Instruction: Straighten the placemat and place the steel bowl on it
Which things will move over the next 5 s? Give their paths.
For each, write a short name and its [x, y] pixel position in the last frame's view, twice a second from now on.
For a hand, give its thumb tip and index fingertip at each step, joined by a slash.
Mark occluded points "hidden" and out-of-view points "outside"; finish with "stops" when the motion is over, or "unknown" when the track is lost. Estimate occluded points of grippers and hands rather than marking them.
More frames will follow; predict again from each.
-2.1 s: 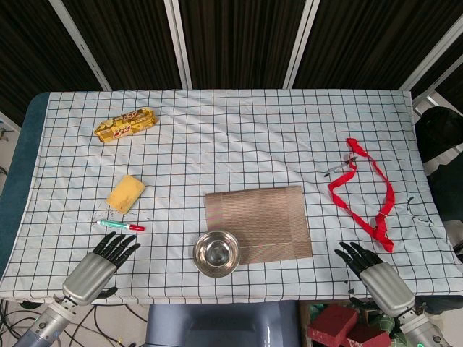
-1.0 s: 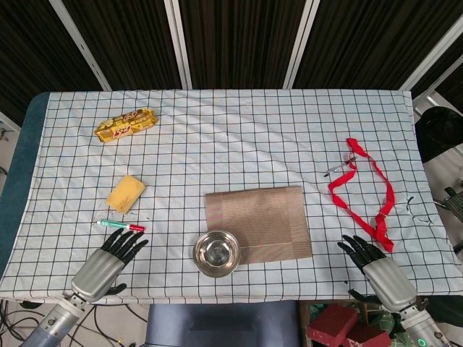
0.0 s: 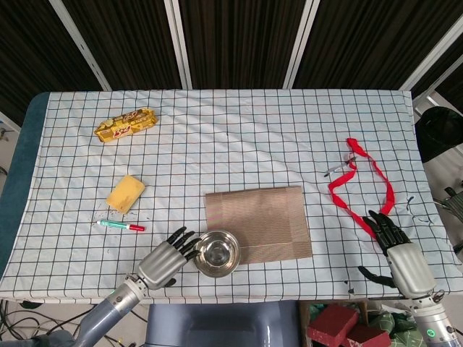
steel bowl: [216, 254] [216, 254] [220, 249] [212, 245] [161, 223] [130, 241] [114, 255] stops
left robot hand: [175, 280]/[200, 252] [199, 274]/[214, 251] [208, 266]/[220, 246] [196, 253]/[204, 234] [143, 234]/[153, 215] [112, 253]/[121, 234] [95, 273]/[109, 242] [107, 265]/[123, 232] [146, 259]/[167, 229] [190, 265]/[212, 237] [211, 263]/[229, 243]
right robot hand: [359, 267]/[363, 218] [360, 265]/[365, 216] [360, 265]/[365, 216] [360, 265]/[365, 216] [360, 266]/[365, 216] [359, 266]/[365, 216] [359, 266]/[364, 217] [359, 266]/[365, 216] [360, 264]/[369, 214] [363, 261]/[374, 211] [365, 259]/[377, 208]

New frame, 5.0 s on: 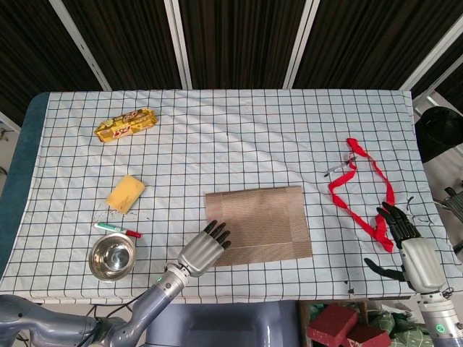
brown placemat: [258, 226] [259, 225] [263, 222] [263, 220] [257, 223] [240, 232] [216, 250] [204, 258] [198, 256] [200, 237] [199, 228]
left robot hand: [213, 263]/[230, 243] [219, 261]/[234, 246] [224, 258]/[236, 244] [225, 256]/[237, 242] [215, 254]/[228, 239] [193, 256]/[206, 239] [166, 274]/[178, 256] [155, 260]/[163, 246] [155, 220]/[157, 211] [162, 182]/[160, 170] [153, 179]/[137, 145]

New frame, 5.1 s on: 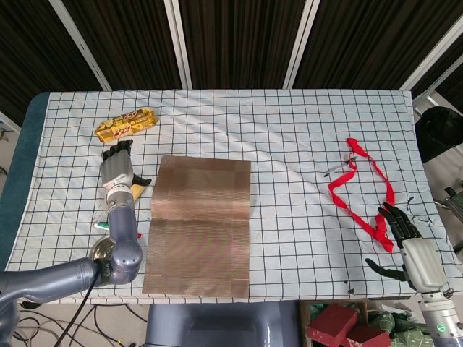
left robot hand: [150, 181]/[132, 141] [124, 200]/[114, 150] [86, 234]/[76, 183] [60, 257]/[47, 206] [59, 254]/[45, 203] [59, 252]/[45, 201] [59, 251]/[44, 200] [58, 250]/[42, 200] [50, 245]/[30, 194] stops
right robot hand: [365, 260]/[378, 208] [367, 260]/[377, 210] [364, 266]/[367, 216] [348, 277]/[342, 231] [311, 297]/[291, 265] [281, 313]/[256, 287] [262, 307]/[239, 282] [250, 307]/[227, 281] [247, 299]/[227, 274] [243, 298]/[228, 277] [240, 293]/[234, 283]

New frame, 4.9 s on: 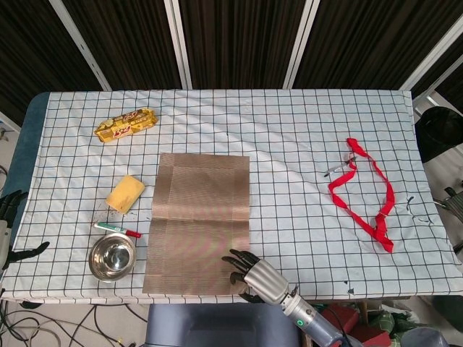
brown placemat: [199, 226] [200, 225] [205, 225] [224, 223] [236, 220] [240, 213] stops
left robot hand: [49, 243]/[28, 192] [50, 243]/[29, 193] [51, 244]/[30, 193] [52, 244]/[33, 194] [52, 244]/[33, 194] [52, 245]/[33, 194] [55, 247]/[37, 196] [62, 248]/[48, 197] [88, 244]/[89, 193] [123, 227]/[134, 184] [142, 214]/[151, 183]
right robot hand: [239, 293]/[232, 282] [240, 292]/[239, 288] [249, 287]/[250, 283] [291, 262]/[291, 258] [314, 240]/[311, 233] [321, 210]/[315, 197] [328, 200]/[318, 165] [359, 219]/[360, 169] [395, 250]/[412, 197] [394, 250]/[414, 197] [394, 249]/[417, 196]

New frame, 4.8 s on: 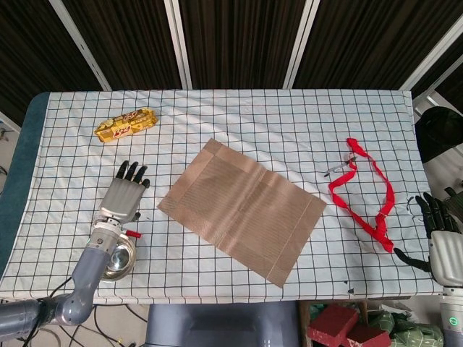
brown placemat: [242, 211] [242, 211] [242, 211] [243, 211] [245, 211] [248, 211] [248, 211] [242, 210] [234, 212] [238, 220] [239, 227]
left robot hand: [139, 215]/[148, 181] [147, 213]/[156, 185] [156, 208]/[163, 184] [162, 206]/[170, 184] [166, 206]/[174, 185] [168, 206]/[176, 187] [167, 206]/[175, 188] [162, 202]/[168, 185] [156, 207]/[163, 190] [169, 241]/[178, 225] [179, 267]/[190, 252]

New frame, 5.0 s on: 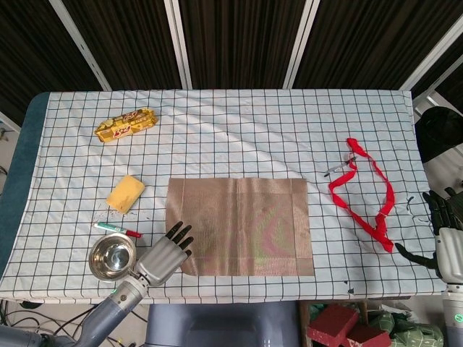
steel bowl: [112, 257] [112, 257] [112, 257] [112, 257] [112, 257] [112, 257] [113, 256] [121, 250] [146, 234] [196, 226] [229, 227]
left robot hand: [179, 267]/[190, 252] [174, 274]/[185, 260] [162, 287]/[184, 261] [126, 287]/[142, 257] [90, 296]/[100, 261] [93, 289]/[104, 257] [110, 280]/[121, 251] [119, 270]/[127, 247] [141, 254]/[150, 233] [190, 244]/[199, 223] [219, 241]/[228, 219]

